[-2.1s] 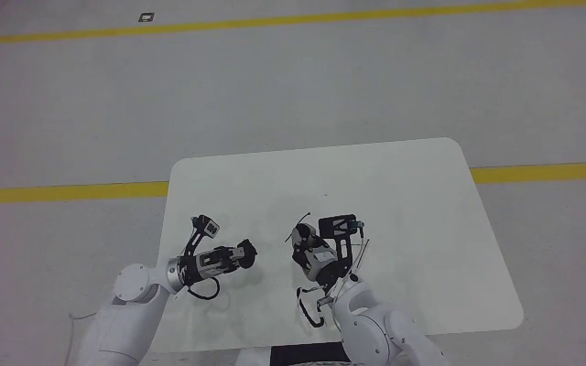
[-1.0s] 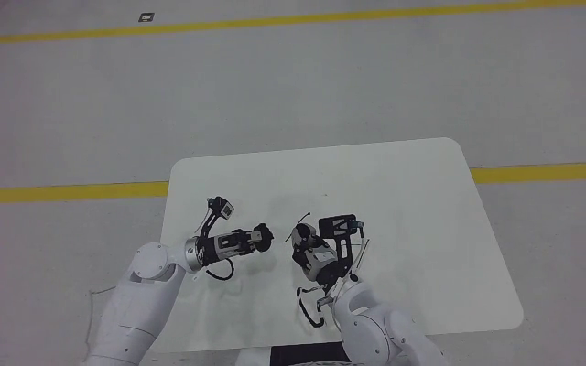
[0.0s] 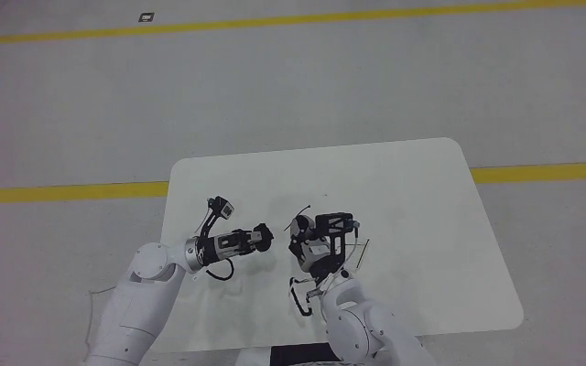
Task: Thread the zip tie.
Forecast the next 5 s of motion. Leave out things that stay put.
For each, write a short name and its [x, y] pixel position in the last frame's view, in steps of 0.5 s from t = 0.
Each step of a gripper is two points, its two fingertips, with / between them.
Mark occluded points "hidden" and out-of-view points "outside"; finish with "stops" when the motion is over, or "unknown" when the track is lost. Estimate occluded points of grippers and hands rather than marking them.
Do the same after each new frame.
black zip tie: [295, 217] [293, 218] [289, 219] [286, 221] [284, 223] stops
robot's right gripper: [293, 219]/[293, 219] [291, 219]/[291, 219] [287, 220]/[287, 220] [283, 221]/[283, 221] [282, 225]/[282, 225] stops

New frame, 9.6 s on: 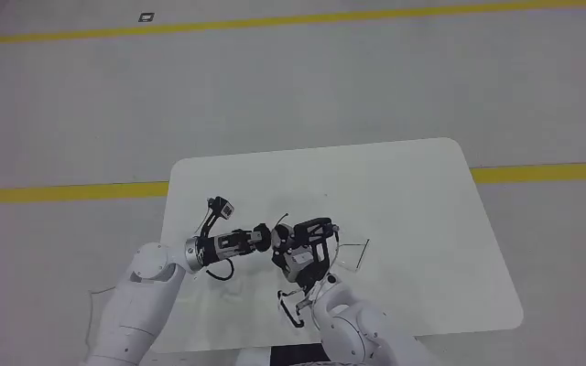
black zip tie: [275, 227] [277, 228] [279, 230] [277, 232] [276, 234] [274, 237] [273, 238] [272, 239] [267, 234] [259, 226] [251, 218]
black zip tie with locking head: [266, 237] [266, 237] [266, 237] [266, 237] [266, 237] [266, 237] [266, 237] [266, 237] [261, 234] [255, 230] [248, 225]
robot's left gripper: [271, 234]/[271, 234] [271, 234]/[271, 234] [271, 234]/[271, 234] [271, 234]/[271, 234] [271, 234]/[271, 234] [271, 234]/[271, 234] [271, 234]/[271, 234] [271, 234]/[271, 234] [255, 222]/[254, 222] [235, 211]/[235, 211] [249, 219]/[249, 219]
robot's right gripper: [273, 229]/[273, 229] [274, 230]/[275, 230] [278, 232]/[279, 232] [274, 234]/[274, 234] [276, 234]/[276, 234] [274, 236]/[275, 235] [271, 235]/[282, 232] [259, 250]/[304, 236] [269, 251]/[302, 245] [271, 247]/[285, 254] [275, 242]/[273, 261]

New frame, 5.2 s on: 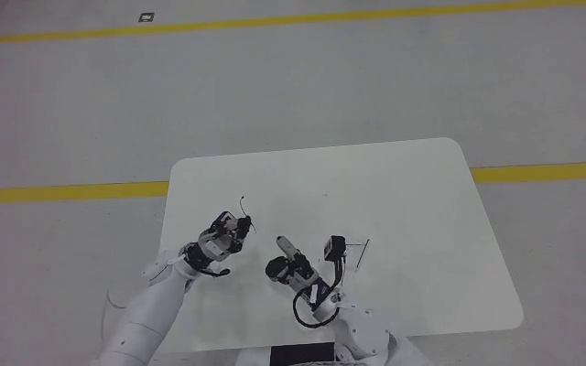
black zip tie: [247, 215] [255, 222] [259, 225] [263, 226] [263, 227] [263, 228] [265, 231] [269, 236] [275, 238] [279, 238] [281, 239]
black zip tie with locking head: [245, 223] [253, 230] [255, 232] stops
robot's left gripper: [251, 221]/[250, 221] [259, 228]/[259, 228] [261, 231]/[261, 231] stops
robot's right gripper: [281, 237]/[271, 264] [284, 227]/[267, 260] [285, 224]/[266, 255] [276, 227]/[264, 246] [279, 227]/[268, 243] [273, 230]/[266, 239] [271, 234]/[271, 234] [279, 234]/[279, 234] [288, 233]/[287, 233] [292, 233]/[292, 233] [295, 234]/[295, 234]

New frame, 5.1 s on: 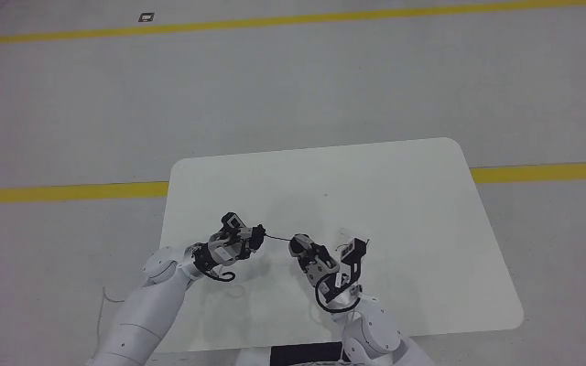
robot's right gripper: [296, 234]/[295, 234] [298, 233]/[298, 233] [299, 234]/[298, 234] [298, 229]/[288, 241] [290, 236]/[289, 237] [288, 236]/[284, 241] [286, 239]/[286, 239] [292, 238]/[292, 238] [310, 235]/[310, 236] [347, 229]/[344, 231] [373, 222]/[348, 243]

